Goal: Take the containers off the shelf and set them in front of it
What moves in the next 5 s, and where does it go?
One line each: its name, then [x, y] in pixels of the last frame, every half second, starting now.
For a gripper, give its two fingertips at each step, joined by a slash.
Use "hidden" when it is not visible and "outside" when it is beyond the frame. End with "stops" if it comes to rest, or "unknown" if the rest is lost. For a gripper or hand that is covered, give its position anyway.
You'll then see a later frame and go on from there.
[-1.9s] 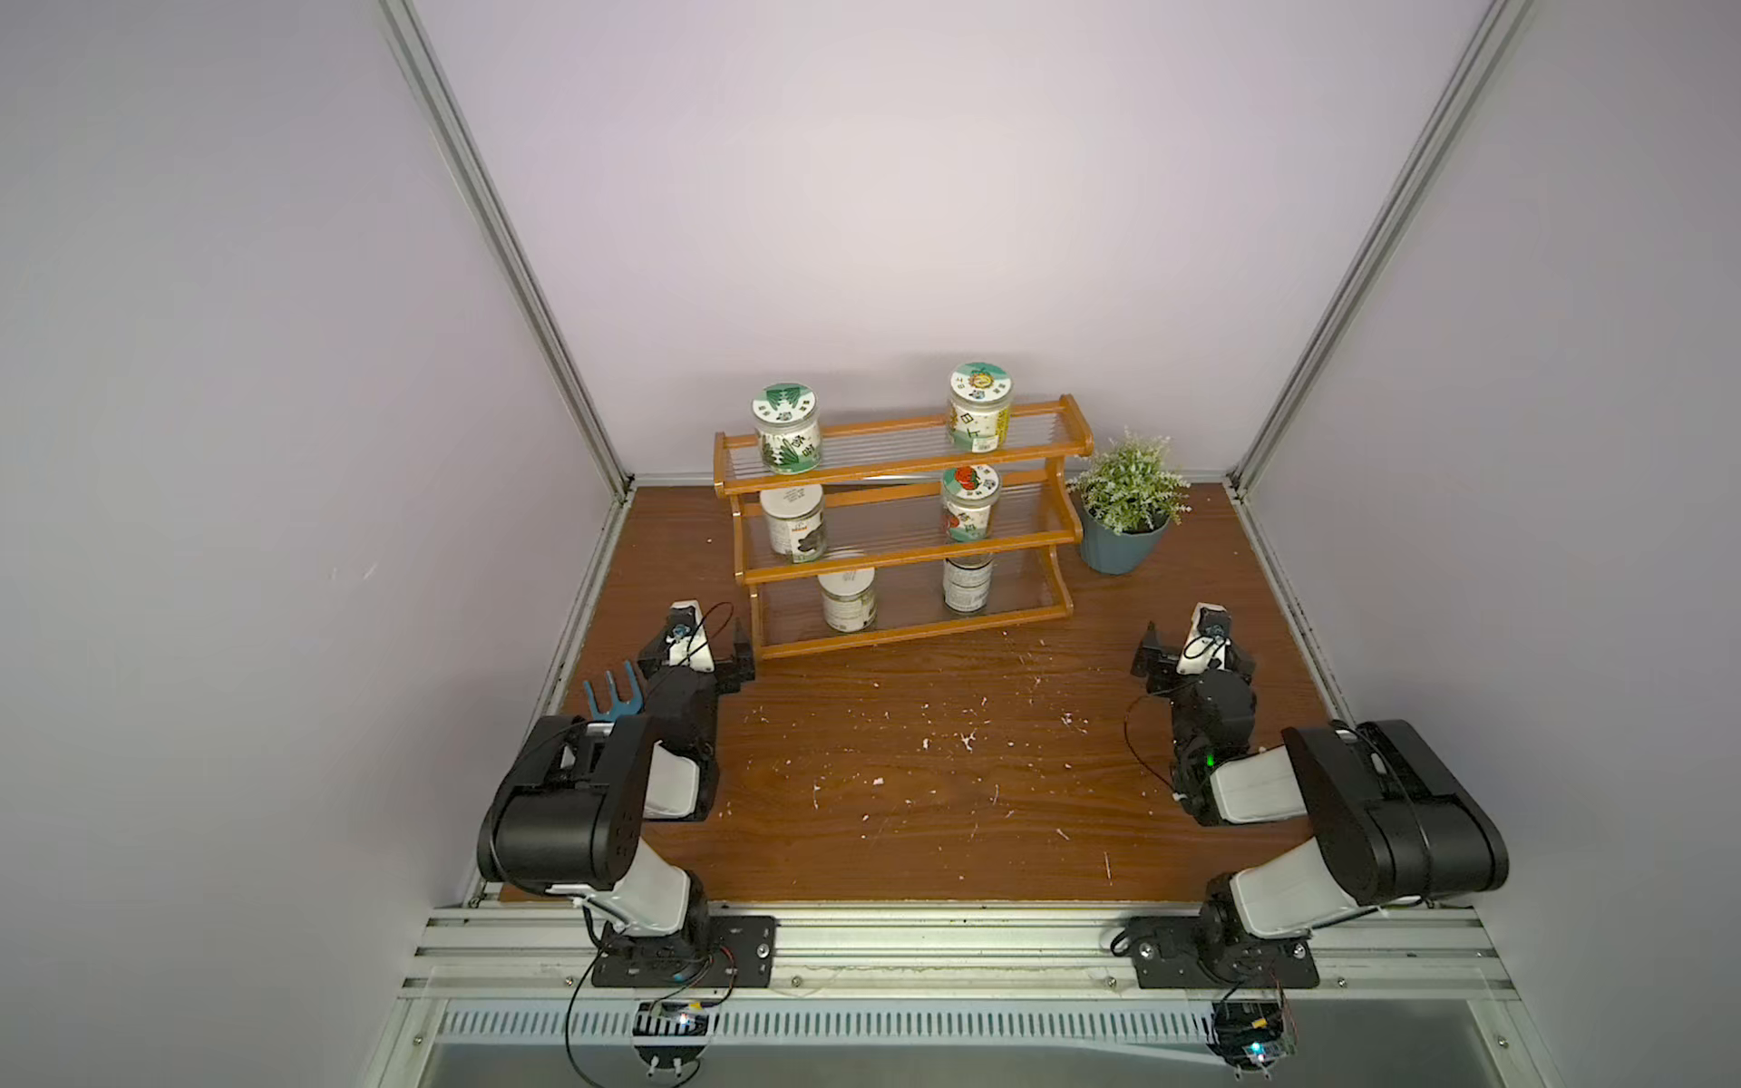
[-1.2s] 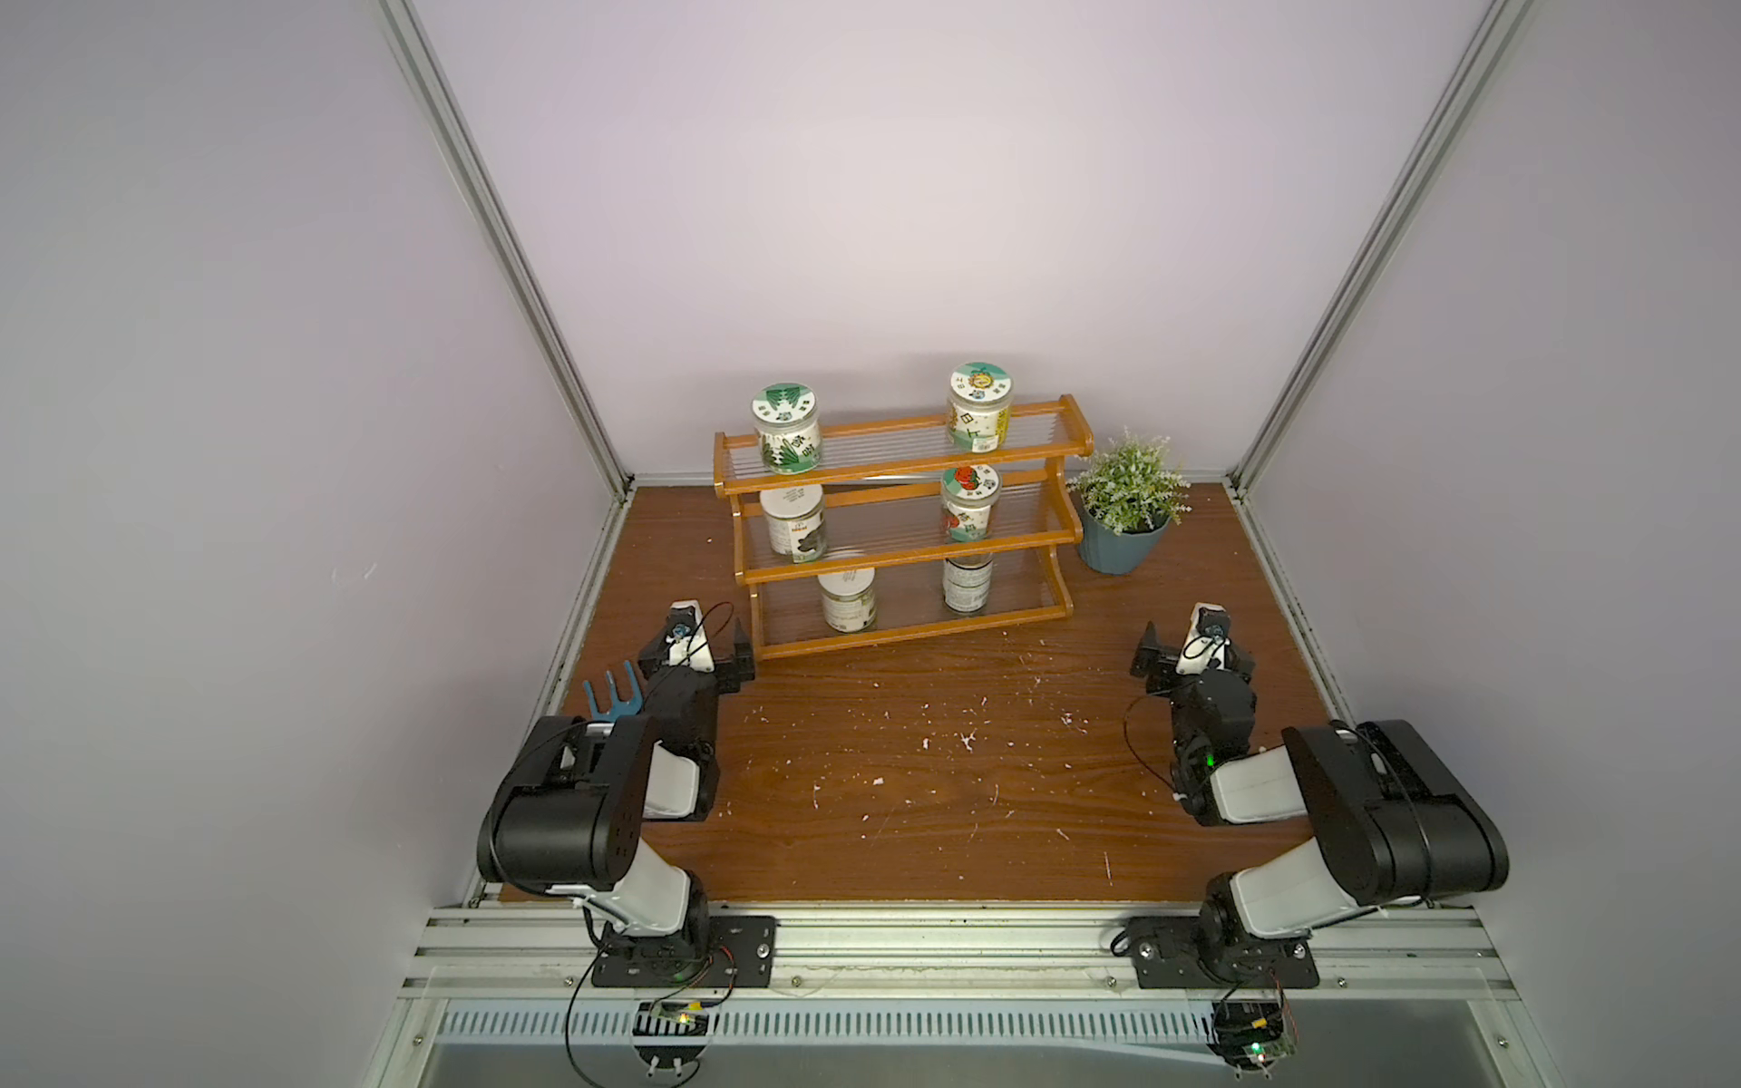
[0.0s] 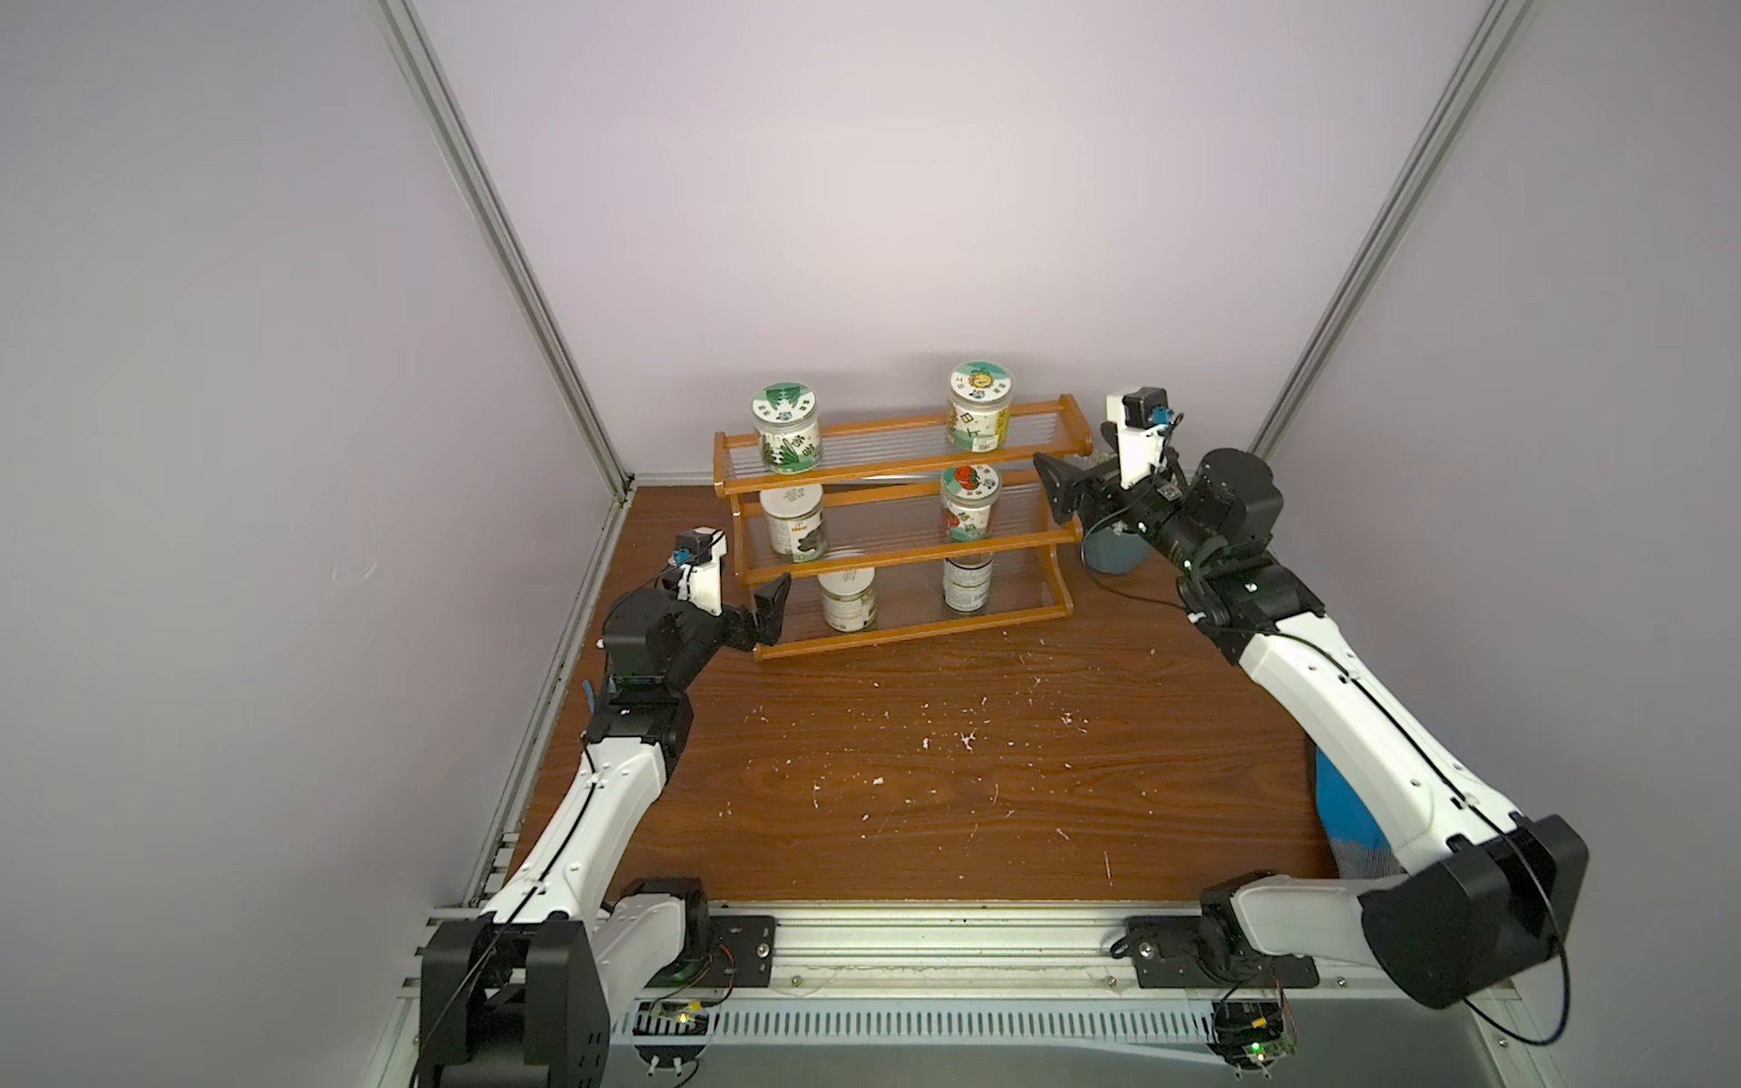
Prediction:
seed jar with sunflower lid: [979, 408] [979, 408] [979, 408] [979, 408] [979, 406] [977, 403] [1009, 419] [1041, 435] [1060, 590] [1061, 661] [1053, 664]
robot's right gripper: [1040, 454]/[1106, 425] [986, 435]/[1043, 410] [964, 421]/[1023, 397] [948, 416]/[1007, 392] [948, 386]/[1012, 362] [949, 381]/[1006, 362] [951, 380]/[1008, 360] [999, 389]/[1063, 368] [1030, 582]/[1089, 558] [1034, 649]/[1091, 634] [1027, 642]/[1082, 630]

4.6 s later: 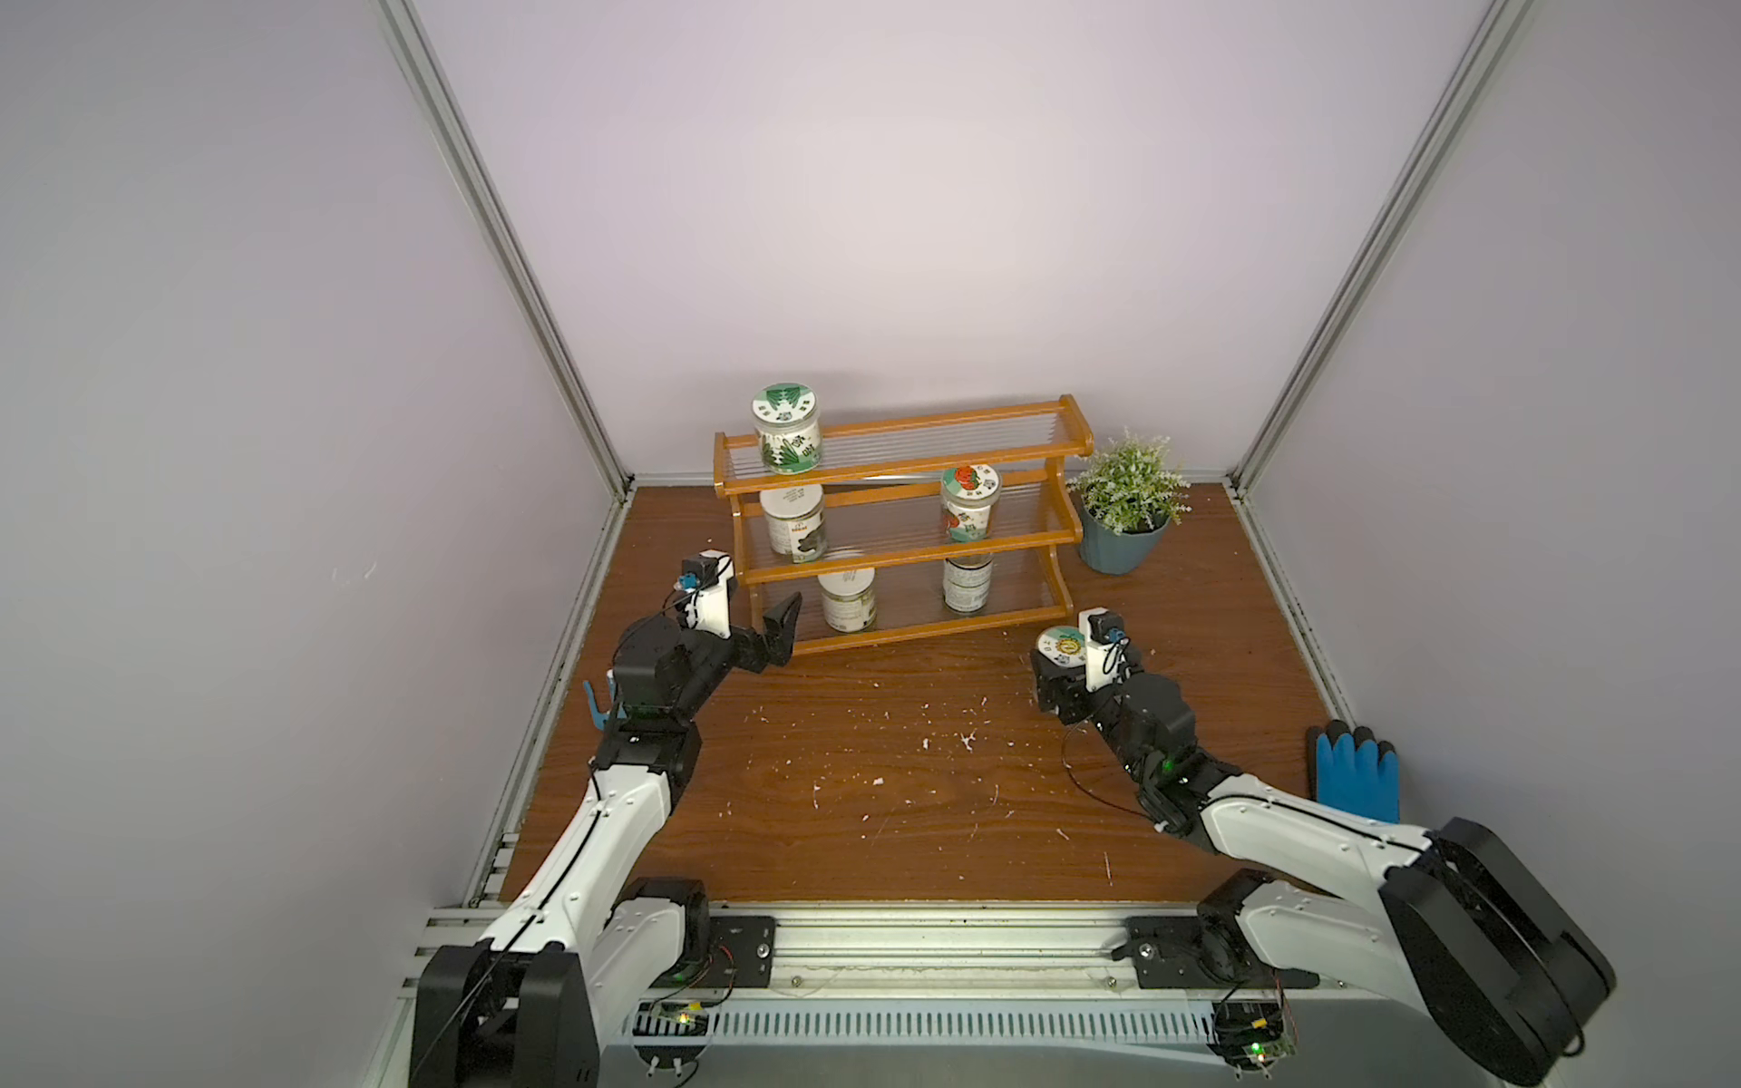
robot's left gripper: [740, 581]/[801, 597] [739, 581]/[801, 597] [738, 581]/[800, 596] [737, 582]/[800, 597] [737, 583]/[799, 597] [713, 471]/[786, 491] [734, 451]/[806, 466] [746, 439]/[820, 447] [752, 425]/[827, 430] [752, 417]/[826, 422] [755, 412]/[819, 415]
robot's right gripper: [1034, 649]/[1091, 635] [1021, 642]/[1075, 629] [1006, 635]/[1058, 621] [1007, 633]/[1065, 620] [1011, 622]/[1072, 609] [1025, 594]/[1091, 578] stops

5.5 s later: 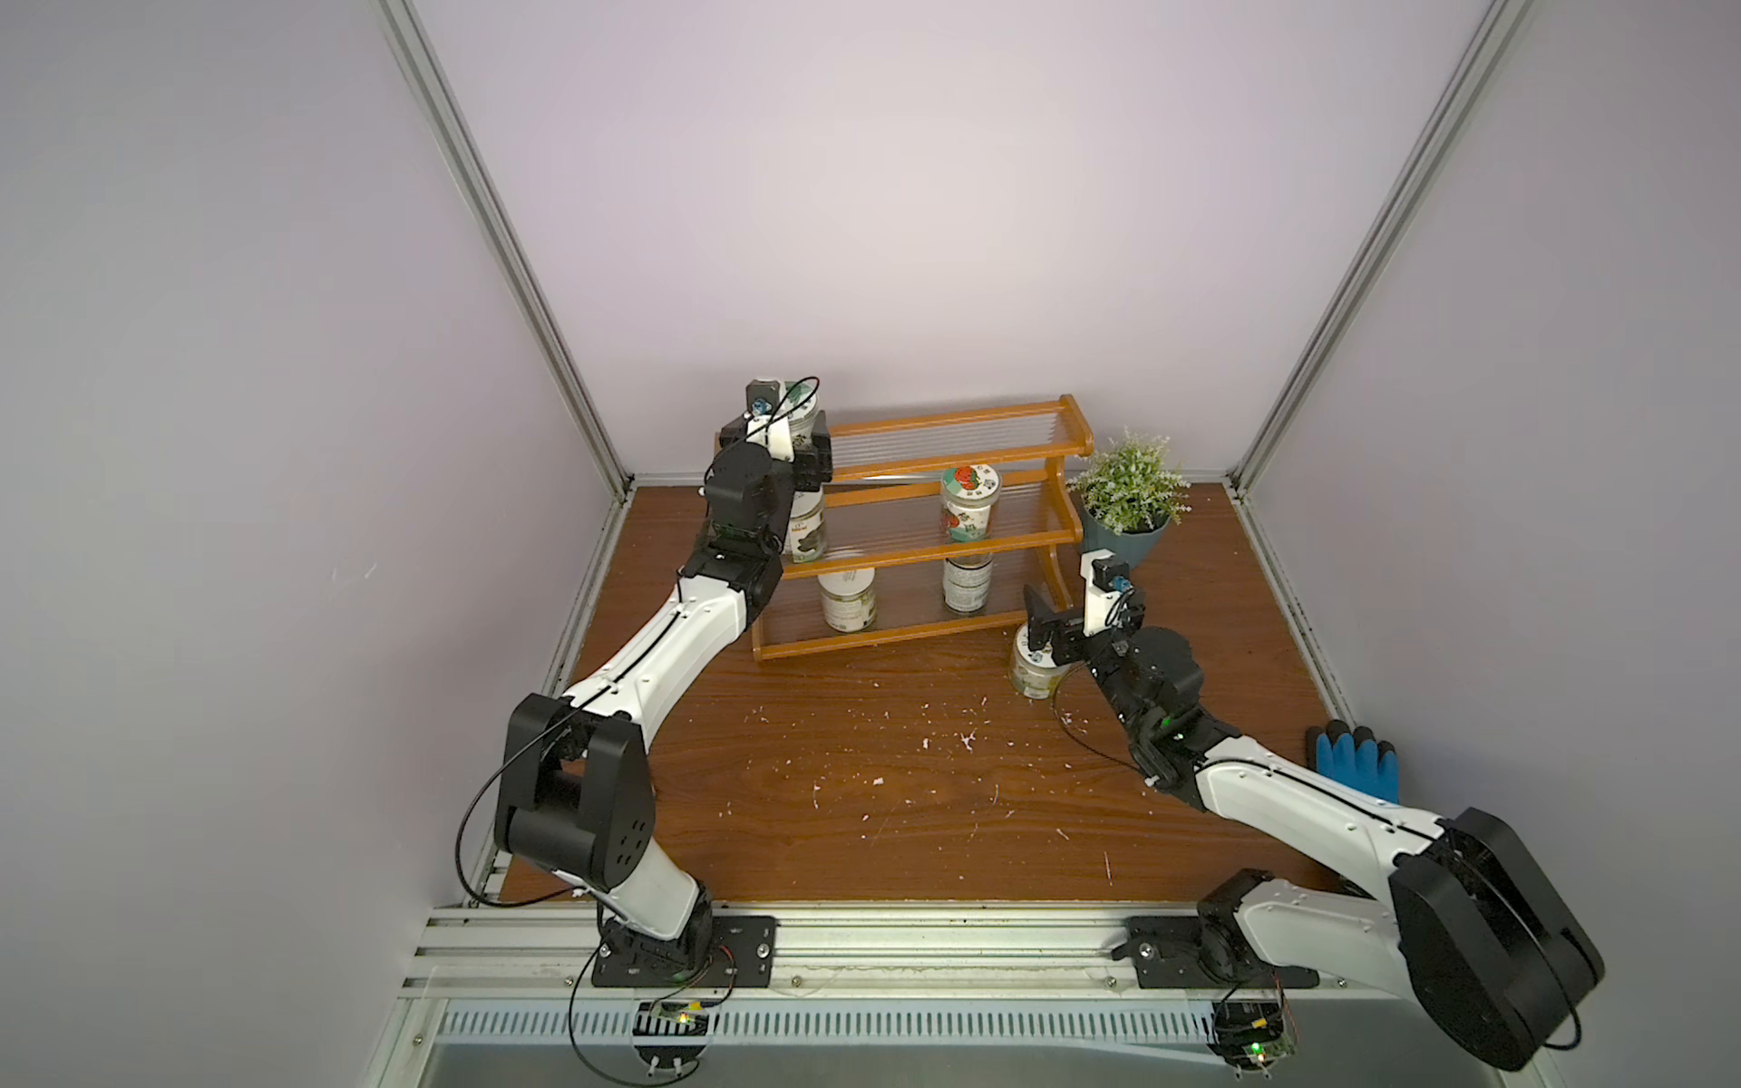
seed jar with green leaf lid: [789, 422] [808, 419] [895, 571] [909, 651] [913, 670] [911, 675] [903, 677] [889, 688] stops
robot's left gripper: [761, 410]/[824, 415] [777, 403]/[843, 414] [860, 544]/[919, 573] [879, 637]/[930, 668] [897, 651]/[946, 679] [886, 654]/[936, 677] [873, 658]/[924, 680] [860, 670]/[917, 695] [855, 660]/[919, 686] [830, 616]/[901, 640] [794, 613]/[865, 630]
robot's right gripper: [1025, 586]/[1092, 569] [1033, 581]/[1101, 564] [1050, 585]/[1121, 570] [1063, 597]/[1136, 584] [1064, 605]/[1136, 593] [1066, 613]/[1138, 601] [1068, 613]/[1140, 600] [1066, 615]/[1137, 603] [1060, 618]/[1130, 605] [1022, 601]/[1087, 580] [965, 534]/[1026, 504]

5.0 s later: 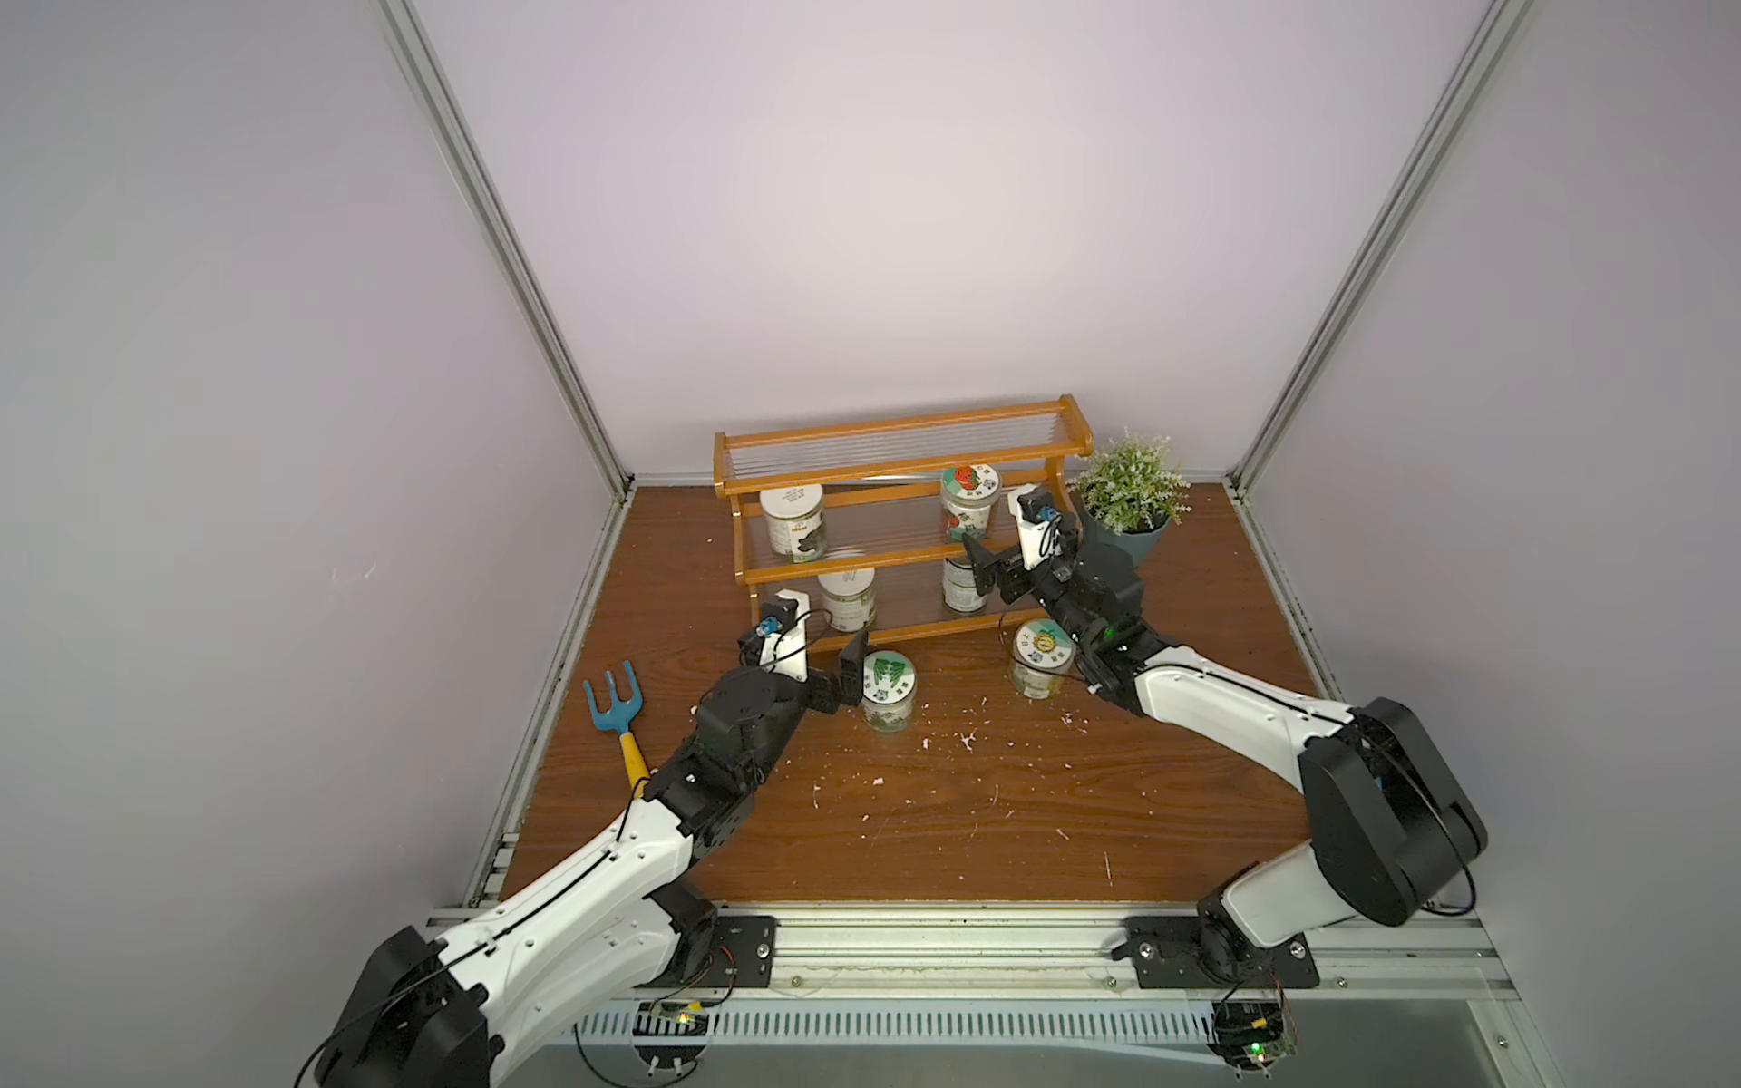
seed jar with tomato lid: [969, 503] [969, 503] [969, 503] [973, 505] [998, 528] [1043, 605] [1071, 680] [1083, 713] stops
robot's right gripper: [965, 534]/[1026, 504] [947, 510]/[1005, 483] [940, 496]/[992, 476] [942, 497]/[992, 478] [968, 516]/[1019, 494] [1014, 612]/[1068, 582] [1040, 691]/[1093, 667] [1051, 715]/[1105, 698] [1053, 719]/[1108, 707] [1046, 714]/[1102, 703] [1039, 709]/[1103, 698]

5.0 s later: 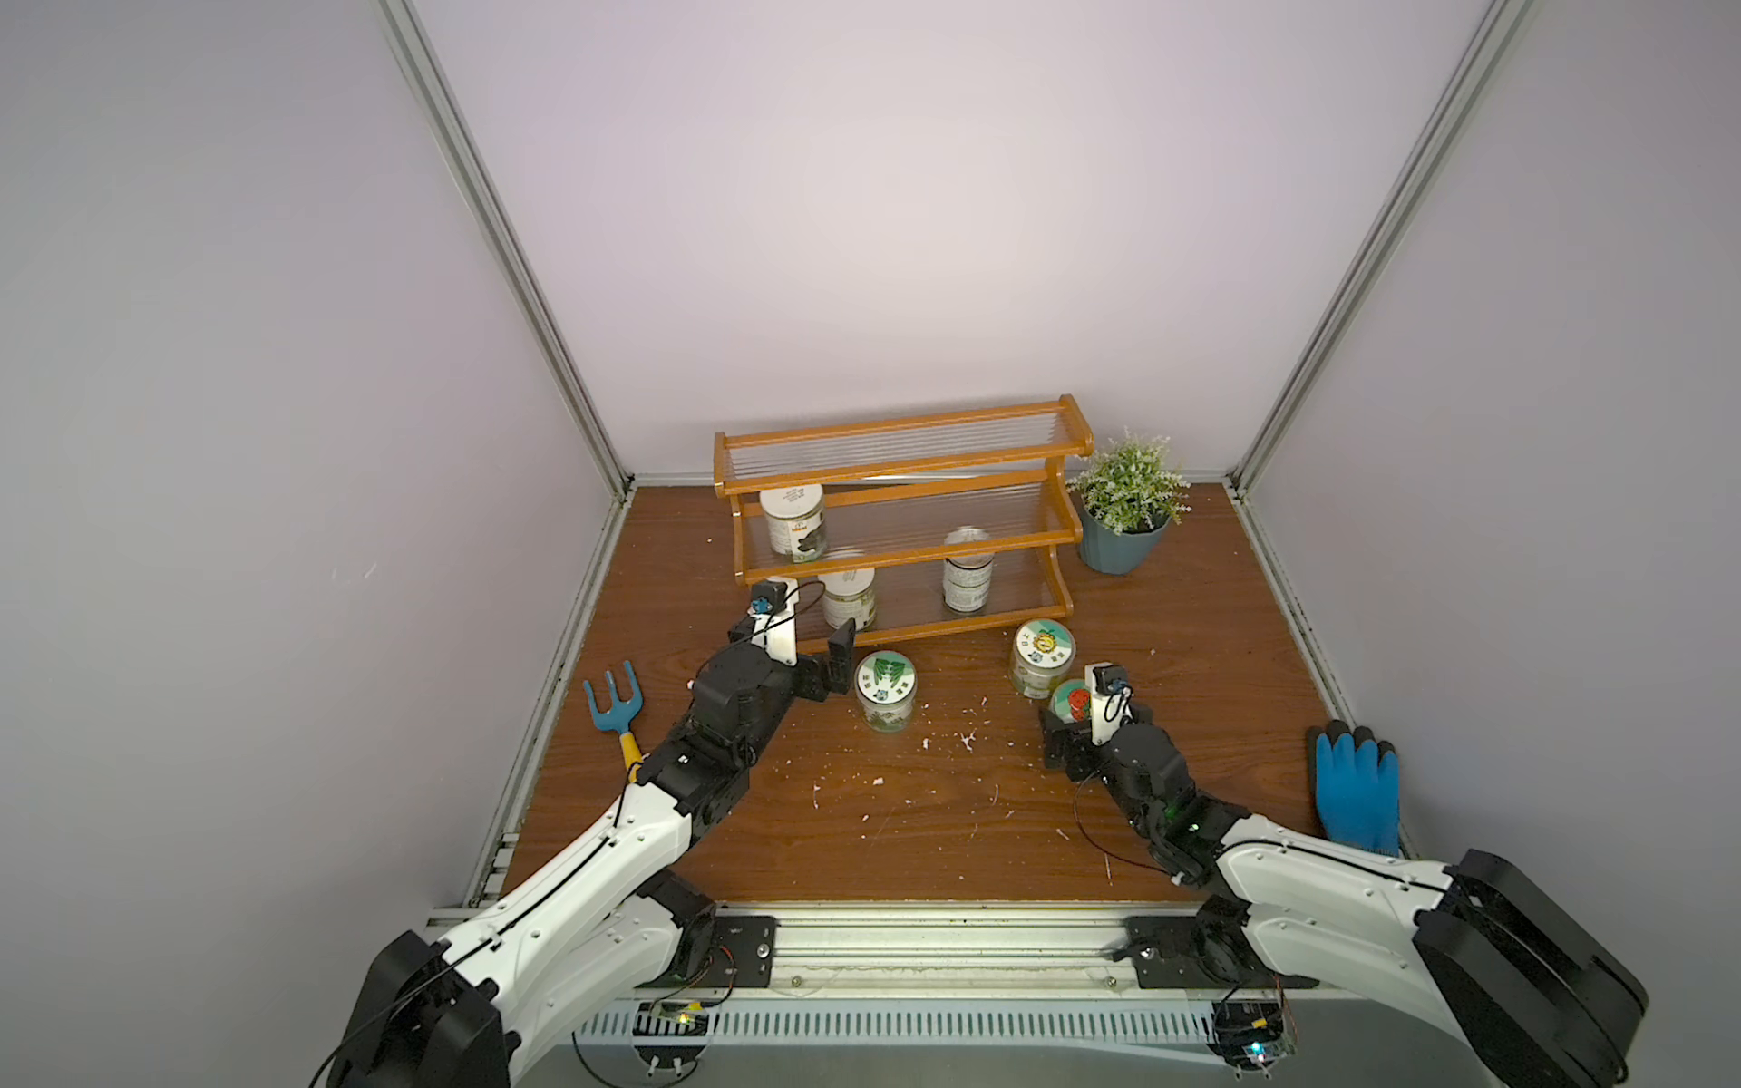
robot's left gripper: [782, 611]/[851, 622] [780, 612]/[849, 622] [773, 566]/[846, 569] [772, 543]/[844, 544] [764, 532]/[837, 530] [768, 514]/[839, 512] [767, 509]/[837, 506] [774, 497]/[840, 493] stops
robot's right gripper: [1039, 709]/[1103, 698] [1046, 697]/[1111, 686] [1047, 666]/[1114, 652] [1039, 666]/[1107, 648] [1036, 660]/[1104, 641] stops

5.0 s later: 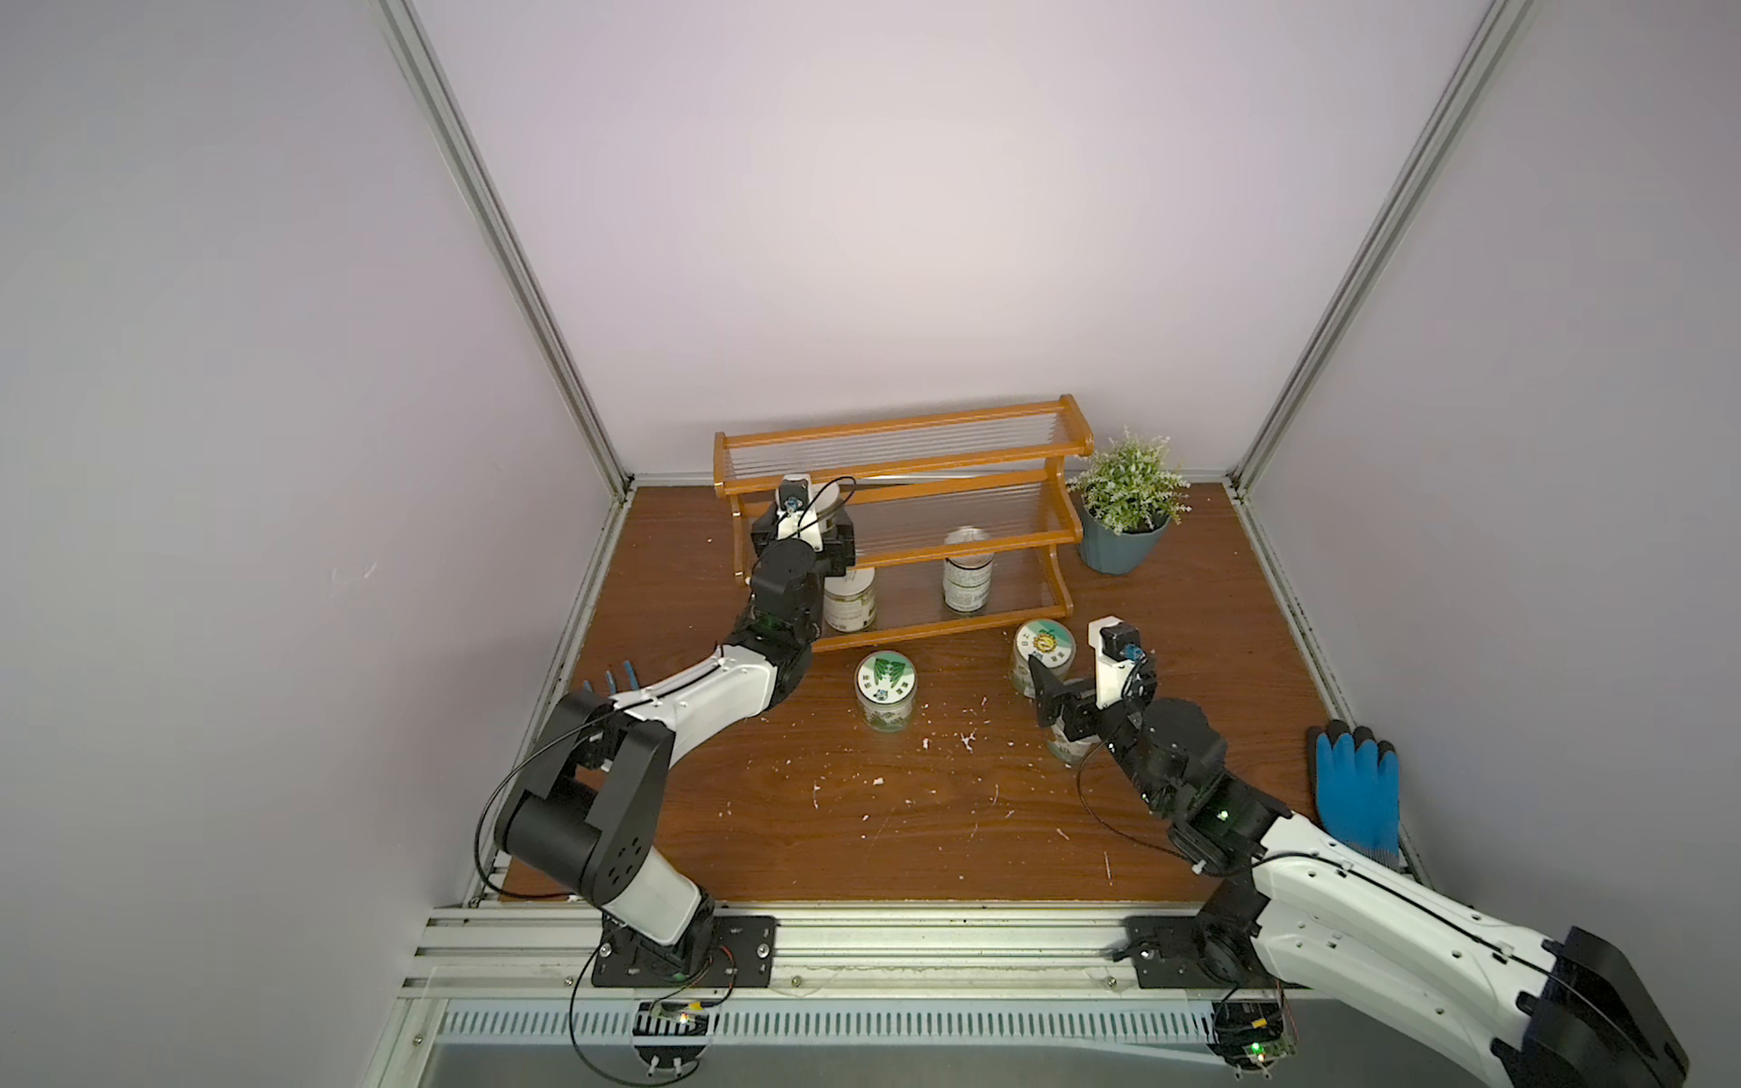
jar with plain white lid: [808, 520] [819, 542] [848, 578] [896, 652] [906, 706] [906, 740] stops
robot's left gripper: [784, 504]/[842, 504] [795, 526]/[854, 530] [823, 556]/[883, 571] [869, 625]/[929, 655] [884, 698]/[939, 736] [875, 723]/[927, 758] [866, 722]/[918, 751] [874, 719]/[927, 748] [873, 717]/[937, 753] [868, 711]/[934, 748] [826, 686]/[898, 715]
robot's right gripper: [1028, 658]/[1095, 637] [1028, 658]/[1095, 636] [1029, 657]/[1096, 635] [1034, 660]/[1101, 637] [1040, 656]/[1107, 634] [1042, 655]/[1110, 633] [1040, 655]/[1108, 634] [1038, 651]/[1106, 630] [1037, 652]/[1104, 630] [1014, 640]/[1080, 617] [964, 618]/[1027, 595]

